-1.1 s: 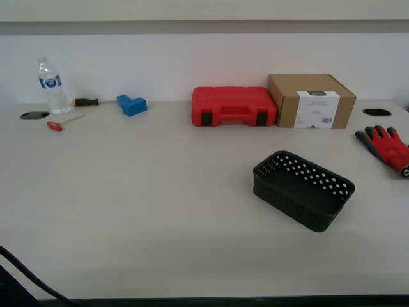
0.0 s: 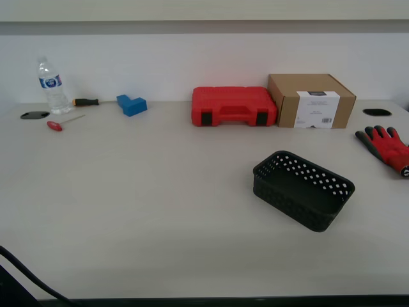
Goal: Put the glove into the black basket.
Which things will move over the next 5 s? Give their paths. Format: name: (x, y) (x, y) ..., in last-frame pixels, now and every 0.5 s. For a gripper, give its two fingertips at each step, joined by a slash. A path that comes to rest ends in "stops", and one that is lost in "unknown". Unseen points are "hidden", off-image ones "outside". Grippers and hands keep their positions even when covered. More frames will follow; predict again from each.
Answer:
red and black glove: (387, 149) (387, 149) (387, 149) (387, 149) (387, 149) (387, 149) (386, 150) (378, 134) (363, 81) (329, 102) (303, 162)
robot's right gripper: outside outside outside outside outside (401, 134)/outside (390, 159)/outside (373, 140)/(374, 140) (352, 70)/(352, 70) (332, 94)/(333, 94) (303, 162)/(303, 162)

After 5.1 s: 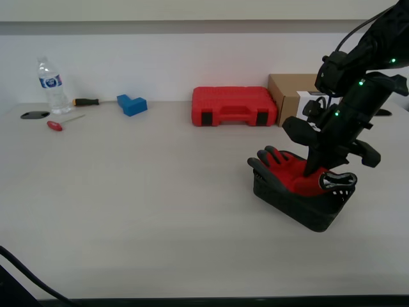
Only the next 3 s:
red and black glove: (298, 173) (295, 164) (291, 161) (287, 160) stops
black perforated basket: (303, 191) (294, 174) (290, 168) (287, 165) stops
robot's right gripper: (304, 177)/(304, 177) (299, 169)/(299, 169) (295, 166)/(303, 167) (280, 66)/(288, 68) outside outside outside

